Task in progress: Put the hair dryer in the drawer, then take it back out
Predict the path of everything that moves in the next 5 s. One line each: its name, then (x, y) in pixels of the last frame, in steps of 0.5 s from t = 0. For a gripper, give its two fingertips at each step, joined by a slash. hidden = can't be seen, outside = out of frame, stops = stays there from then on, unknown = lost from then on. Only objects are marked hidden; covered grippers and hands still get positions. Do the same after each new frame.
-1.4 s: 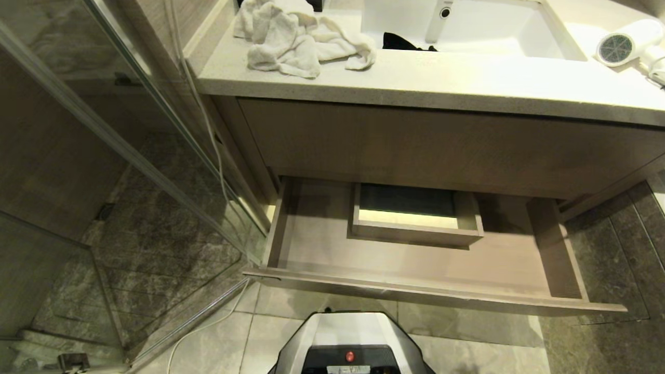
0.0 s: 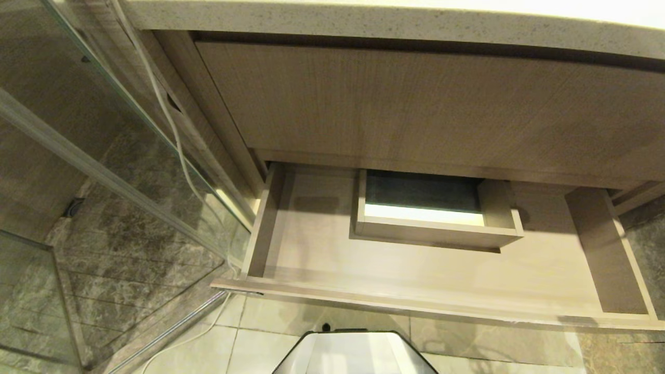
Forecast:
light wooden drawer: (433, 248) (436, 253) (438, 257) (439, 260) (439, 260) (439, 260) (439, 260) (439, 260) (439, 260) (439, 260) (437, 233)
robot's right gripper: outside outside outside outside outside outside outside outside outside outside (648, 321)/(649, 321)

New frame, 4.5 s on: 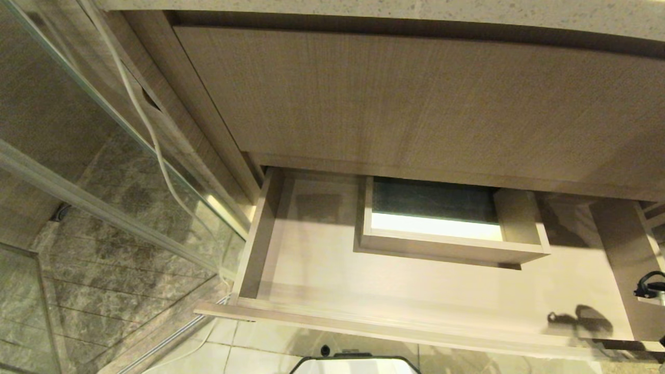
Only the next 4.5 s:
light wooden drawer: (439, 260) (437, 230) (429, 186) stops
robot's right gripper: outside (646, 314)/(647, 313) (633, 232)/(634, 232) (633, 238)/(635, 237) (620, 244)/(622, 243) (641, 332)/(643, 331) outside outside outside outside

